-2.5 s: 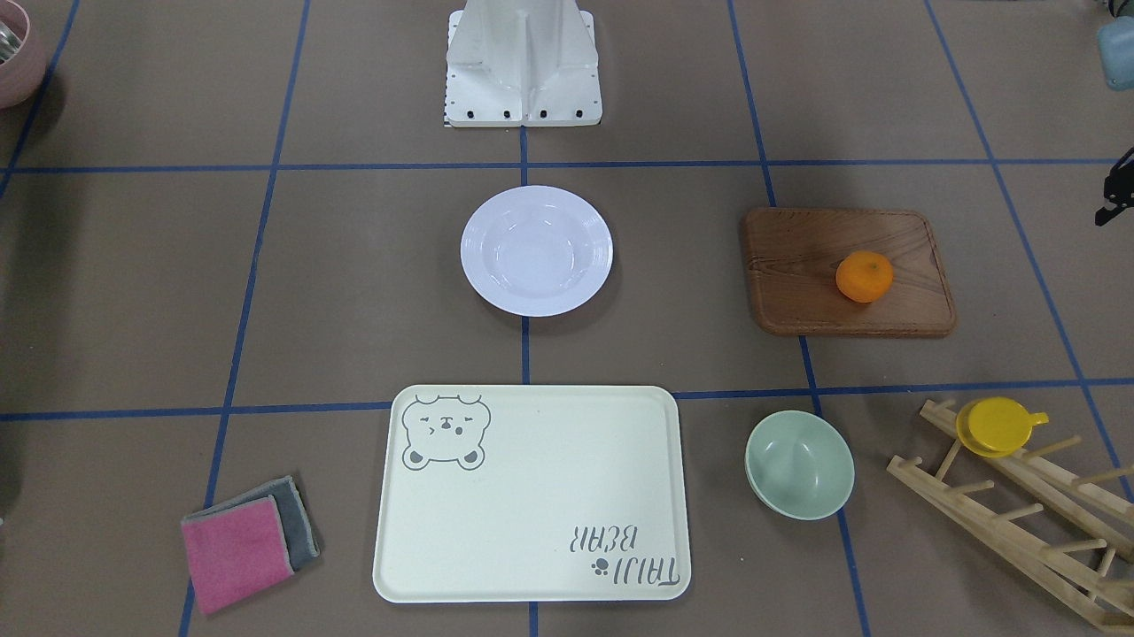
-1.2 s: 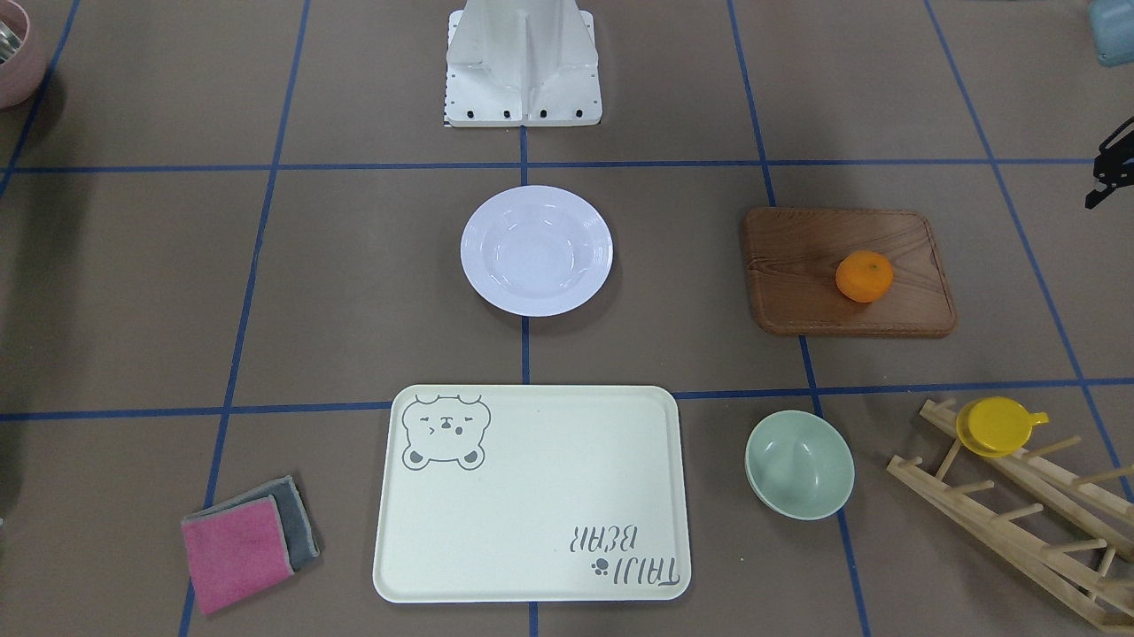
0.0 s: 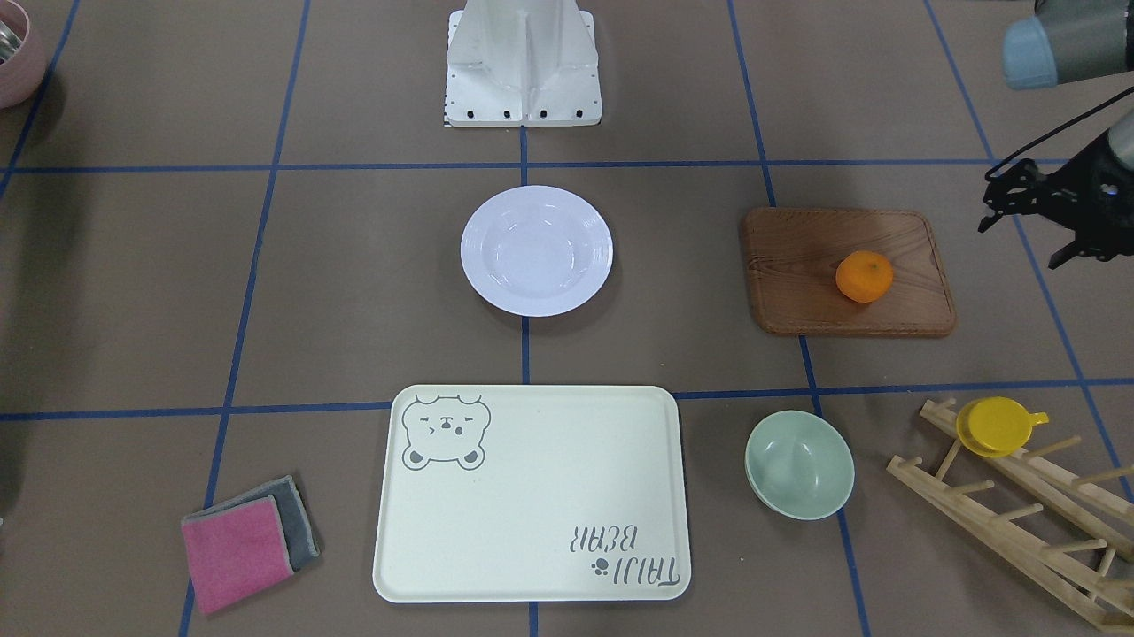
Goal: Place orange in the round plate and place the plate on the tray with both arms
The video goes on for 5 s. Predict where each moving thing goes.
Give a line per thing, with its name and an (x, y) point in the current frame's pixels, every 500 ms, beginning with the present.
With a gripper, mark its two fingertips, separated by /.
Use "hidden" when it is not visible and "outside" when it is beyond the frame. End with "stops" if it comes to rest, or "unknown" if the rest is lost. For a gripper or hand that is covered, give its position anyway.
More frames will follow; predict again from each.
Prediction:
orange: (865, 276) (865, 276) (865, 276) (865, 276) (865, 276) (865, 276) (811, 271) (702, 260) (594, 249) (547, 247) (533, 248)
robot's left gripper: (1057, 261)/(991, 228) (964, 274)/(903, 244) (917, 274)/(858, 245) (902, 278)/(845, 250) (893, 294)/(838, 266) (891, 298)/(837, 271) (873, 289)/(830, 268) (779, 270)/(735, 252) (617, 263)/(570, 253) (552, 259)/(506, 251) (555, 260)/(510, 252)

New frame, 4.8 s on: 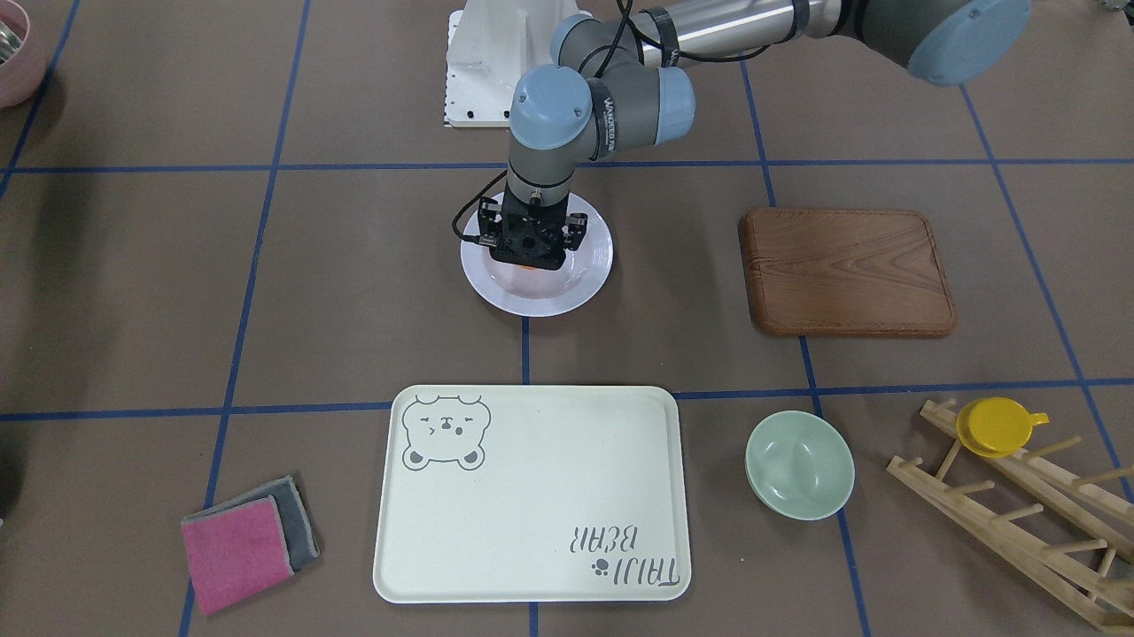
orange: (530, 248) (538, 249) (539, 250) (539, 250) (539, 250) (539, 250) (539, 250) (539, 250) (539, 250) (545, 254) (559, 263)
robot's left gripper: (551, 258)/(506, 251) (570, 261)/(513, 252) (587, 247)/(528, 236) (663, 249)/(603, 234) (754, 274)/(693, 254) (844, 276)/(781, 251) stops
robot's right gripper: outside outside (25, 265)/outside (176, 271)/(116, 290) (286, 258)/(238, 272) (384, 229)/(348, 246) (455, 211)/(426, 230) (480, 217)/(451, 234) (481, 230)/(463, 240) (477, 237)/(475, 238) (487, 234)/(486, 235)

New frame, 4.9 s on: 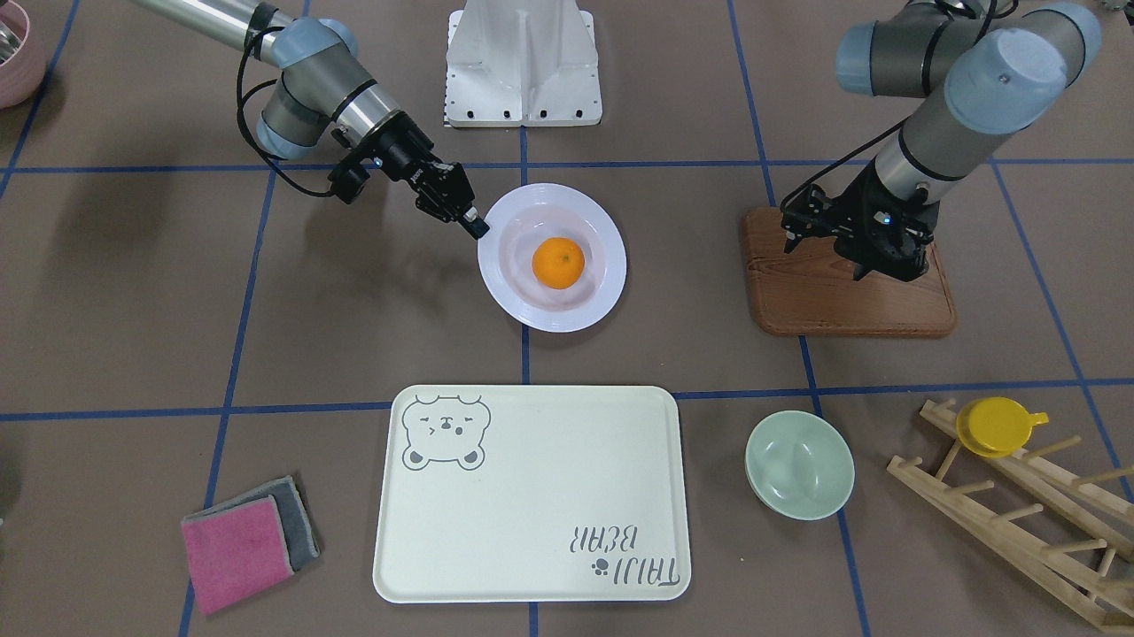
orange: (558, 262) (569, 276) (559, 344) (546, 417) (533, 490) (536, 493) (540, 486) stops
white round plate: (551, 257) (549, 261) (541, 325) (533, 395) (524, 465) (526, 473) stops
robot's left gripper: (852, 276)/(790, 251) (852, 276)/(790, 251) (852, 276)/(790, 251) (852, 274)/(789, 249) (851, 273)/(788, 247) (851, 271)/(788, 246) (851, 271)/(788, 246) (852, 271)/(789, 246) (858, 265)/(795, 240) (898, 258)/(834, 230) (997, 256)/(931, 223)
robot's right gripper: (487, 234)/(485, 235) (484, 231)/(483, 232) (471, 239)/(471, 240) (464, 342)/(464, 343) (468, 404)/(469, 404) (475, 413)/(476, 412) (489, 381)/(490, 380) (467, 289)/(462, 300) (425, 263)/(394, 278) (293, 301)/(241, 318) (88, 284)/(20, 310)

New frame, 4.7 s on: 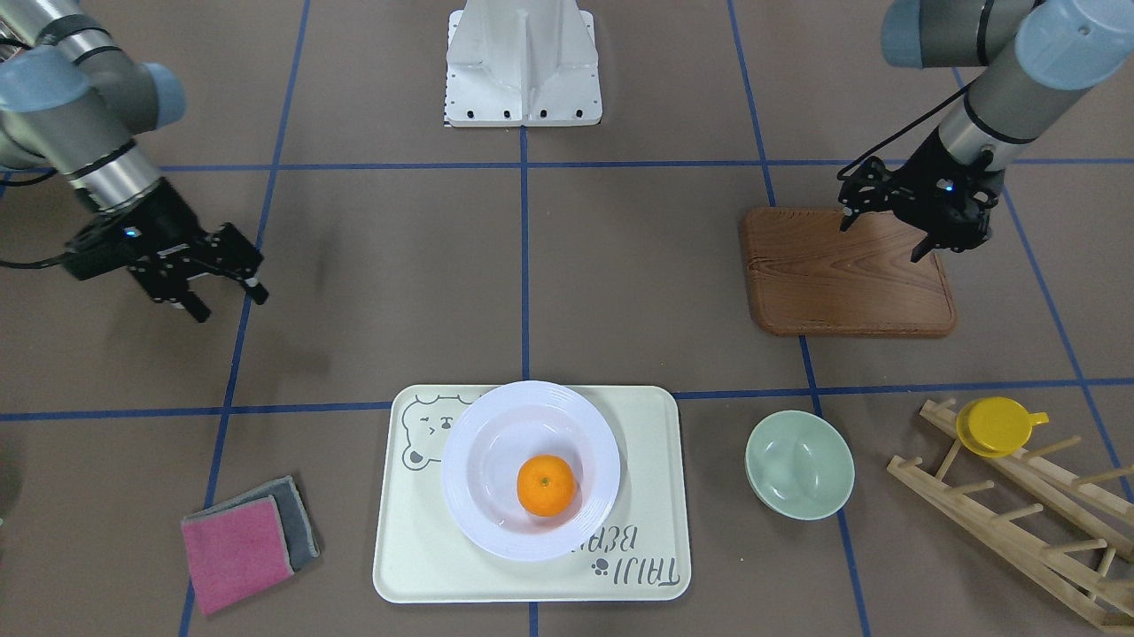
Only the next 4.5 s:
robot's left gripper: (935, 257)/(871, 227) (1029, 256)/(962, 222) (1109, 262)/(1038, 228) (1132, 258)/(1063, 226) outside/(1069, 226) (1126, 250)/(1059, 222) stops
robot's right gripper: (213, 300)/(156, 321) (31, 278)/outside outside outside outside outside outside outside outside outside

